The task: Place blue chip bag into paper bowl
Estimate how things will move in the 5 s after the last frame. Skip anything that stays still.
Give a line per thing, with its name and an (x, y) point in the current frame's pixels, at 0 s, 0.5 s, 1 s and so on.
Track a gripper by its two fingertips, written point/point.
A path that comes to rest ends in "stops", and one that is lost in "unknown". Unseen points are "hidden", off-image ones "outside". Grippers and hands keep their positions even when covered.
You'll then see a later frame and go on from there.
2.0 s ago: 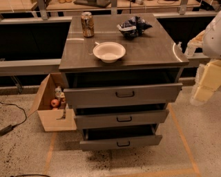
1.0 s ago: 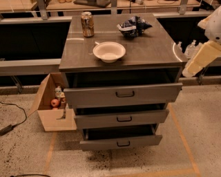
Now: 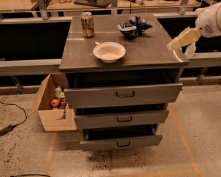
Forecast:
robot gripper: (168, 47)/(196, 11) (167, 48)/(196, 11) (161, 44)/(192, 10) (155, 38)/(186, 8) (147, 35)/(178, 7) (141, 32)/(170, 6) (136, 30)/(164, 8) (133, 30)/(161, 13) (131, 32)/(157, 16) (129, 33)/(153, 20) (129, 33)/(147, 22)

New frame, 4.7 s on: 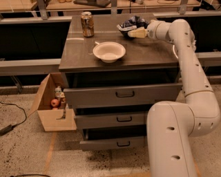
blue chip bag: (134, 27) (131, 26) (128, 26) (127, 25) (130, 21) (135, 19) (140, 16) (140, 15) (133, 18) (128, 18) (123, 14)
robot gripper: (128, 34)/(152, 21) (130, 32)/(145, 23) (131, 30)/(138, 24) (132, 26)/(134, 23) (136, 19)/(138, 16) (142, 12)/(143, 10) (147, 7)/(148, 5) (148, 3)/(149, 1) (141, 4)/(142, 2) (136, 4)/(137, 2) (131, 2)/(132, 1)

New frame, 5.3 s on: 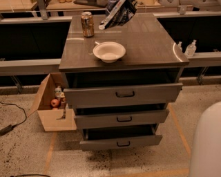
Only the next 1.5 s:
blue chip bag: (119, 11) (113, 16) (107, 25) (102, 30)
robot gripper: (128, 0)/(129, 0) (122, 2)/(123, 1) (114, 11)/(115, 9) (109, 18)/(110, 16)

